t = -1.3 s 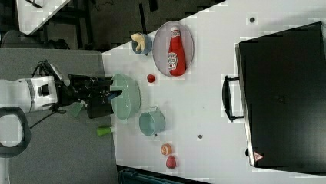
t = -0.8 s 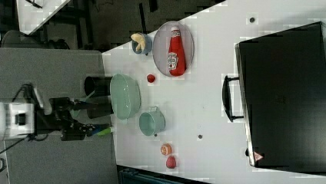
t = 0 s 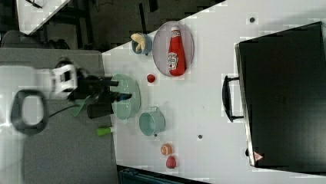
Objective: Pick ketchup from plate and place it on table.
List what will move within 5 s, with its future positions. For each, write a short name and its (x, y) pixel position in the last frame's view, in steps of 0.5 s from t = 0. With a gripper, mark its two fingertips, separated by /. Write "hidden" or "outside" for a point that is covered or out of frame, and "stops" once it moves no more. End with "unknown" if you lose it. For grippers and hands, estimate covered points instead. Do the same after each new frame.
red ketchup bottle: (176, 53) (176, 53) (176, 53) (176, 53) (176, 53) (172, 52) (155, 48) (147, 50) (161, 67) (175, 84) (187, 97)
robot gripper: (119, 83)/(132, 96) (145, 71)/(154, 75) (164, 63)/(170, 64) (172, 60)/(178, 61) (176, 60)/(182, 61) (175, 60)/(182, 60) (160, 58)/(167, 58) (153, 62)/(159, 62) (165, 80)/(172, 80) (177, 98)/(185, 98) (181, 105)/(191, 108)

